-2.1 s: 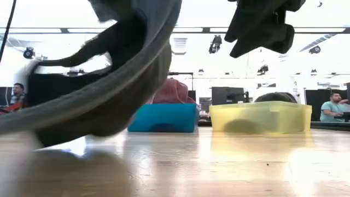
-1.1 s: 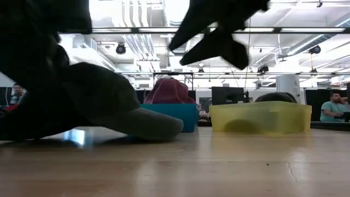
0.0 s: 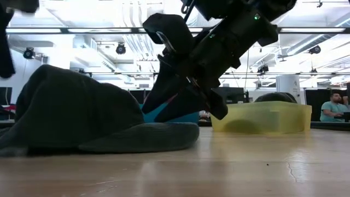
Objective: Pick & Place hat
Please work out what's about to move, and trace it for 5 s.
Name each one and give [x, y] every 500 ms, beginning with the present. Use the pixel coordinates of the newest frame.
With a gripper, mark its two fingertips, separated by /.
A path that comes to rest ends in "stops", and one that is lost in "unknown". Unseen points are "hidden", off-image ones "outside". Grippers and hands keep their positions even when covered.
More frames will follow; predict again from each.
dark grey baseball cap: [92, 114] [97, 115] [94, 96] [100, 96] [114, 92] [107, 59] [129, 57] [203, 54] [253, 102] [262, 112] [249, 121]
robot's left gripper: [1, 71]/[8, 67] [52, 118]/[63, 106] [116, 60]/[118, 37] [92, 85]/[91, 63] [111, 90]/[110, 69] outside outside outside [306, 17]/outside [177, 102]/[175, 89] [192, 125]/[198, 113]
robot's right gripper: [147, 119]/[158, 127] [151, 113]/[161, 121] [138, 103]/[148, 113] [137, 83]/[145, 92] [135, 68]/[143, 79] outside/[137, 16] [244, 25]/[242, 36] outside outside outside [347, 154]/[338, 170]

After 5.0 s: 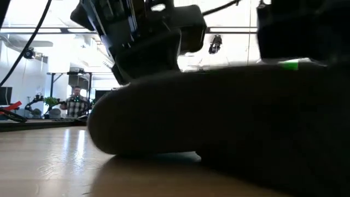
dark grey baseball cap: [249, 121] [260, 113] [261, 112] [258, 121] [254, 125] [243, 116] [236, 87] [254, 48] [266, 46] [255, 69] [255, 77]
robot's left gripper: [192, 125]/[198, 113] [206, 134]/[216, 126] [210, 113]/[219, 104] [195, 98]/[192, 90] [194, 135]/[189, 135] [213, 108]/[212, 101] [190, 51]/[187, 38] outside outside outside outside
robot's right gripper: [347, 154]/[338, 170] [319, 157]/[291, 149] outside/[331, 66] outside outside/[338, 126] outside/[333, 116] [333, 33]/[333, 33] outside outside [249, 37]/[249, 37] [258, 49]/[258, 49]

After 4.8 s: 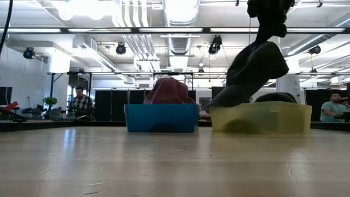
dark grey baseball cap: [253, 76] [259, 79] [265, 86] [267, 82] [266, 79] [266, 75] [266, 72] [270, 71] [268, 76] [264, 84] [265, 91]
robot's left gripper: outside outside outside outside outside outside outside outside outside outside [197, 30]/[201, 23]
robot's right gripper: [255, 46]/[255, 46] [265, 55]/[265, 55] [269, 64]/[269, 64] [271, 53]/[271, 53] [274, 48]/[274, 48] [269, 45]/[269, 45] [262, 34]/[262, 34] [260, 22]/[260, 22] [256, 35]/[256, 35] [250, 53]/[250, 53] [246, 68]/[246, 68]

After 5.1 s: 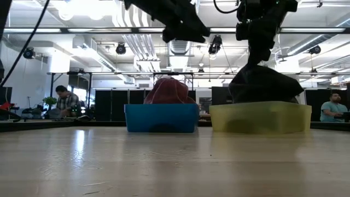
dark grey baseball cap: [264, 92] [265, 95] [265, 95] [265, 99] [265, 102] [265, 102] [265, 102] [263, 102] [252, 101] [236, 101] [227, 102]
translucent yellow bin: [260, 118] [260, 118] [260, 118] [260, 118] [260, 118] [259, 118] [259, 118] [257, 118] [249, 118] [236, 118] [227, 118]
blue plastic bin: [162, 118] [162, 118] [162, 118] [162, 118] [162, 118] [162, 118] [162, 118] [162, 118] [162, 118] [159, 118] [154, 118]
black cap: [269, 111] [269, 111] [269, 111] [269, 111] [268, 111] [266, 112] [266, 112] [265, 112] [253, 112] [238, 113] [228, 113]
robot's left gripper: [202, 35]/[207, 29] [232, 56]/[237, 50] [241, 66]/[247, 62] [255, 93]/[262, 92] [252, 105]/[259, 105] [245, 98]/[251, 97] [216, 67]/[220, 65] [230, 101]/[233, 103] [231, 101]/[236, 98] [223, 72]/[226, 69] [196, 92]/[198, 90]
robot's right gripper: [247, 69]/[247, 69] [248, 67]/[250, 69] [258, 59]/[261, 62] [263, 79]/[266, 81] [269, 91]/[275, 90] [260, 87]/[265, 88] [285, 73]/[292, 73] [313, 91]/[322, 92] [302, 95]/[312, 95] [278, 111]/[286, 112] [263, 112]/[268, 112]

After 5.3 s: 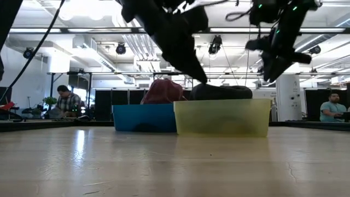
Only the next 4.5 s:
dark grey baseball cap: [221, 102] [221, 102] [224, 103] [225, 104] [225, 104] [227, 104] [232, 105] stops
translucent yellow bin: [222, 118] [222, 118] [222, 118] [223, 118] [223, 118] [227, 118] [246, 119] stops
blue plastic bin: [151, 118] [151, 118] [151, 118] [151, 118] [151, 118] [156, 118] [173, 118] stops
maroon cap: [165, 100] [165, 100] [165, 100] [165, 100] [165, 100] [166, 100] [172, 100] stops
black cap: [222, 113] [222, 113] [224, 114] [225, 114] [225, 114] [228, 114] [240, 114] stops
robot's left gripper: [204, 79]/[205, 77] [223, 84]/[222, 80] [225, 111]/[229, 113] [169, 77]/[168, 79] [94, 99]/[96, 103] [116, 116]/[117, 120] [139, 118]/[140, 122] [125, 84]/[126, 83] [114, 23]/[114, 10] [100, 3]/outside
robot's right gripper: [264, 84]/[268, 85] [281, 67]/[284, 68] [300, 60]/[303, 62] [312, 76]/[316, 77] [311, 101]/[315, 102] [283, 106]/[286, 106] [288, 108]/[289, 107] [270, 76]/[272, 76] outside outside

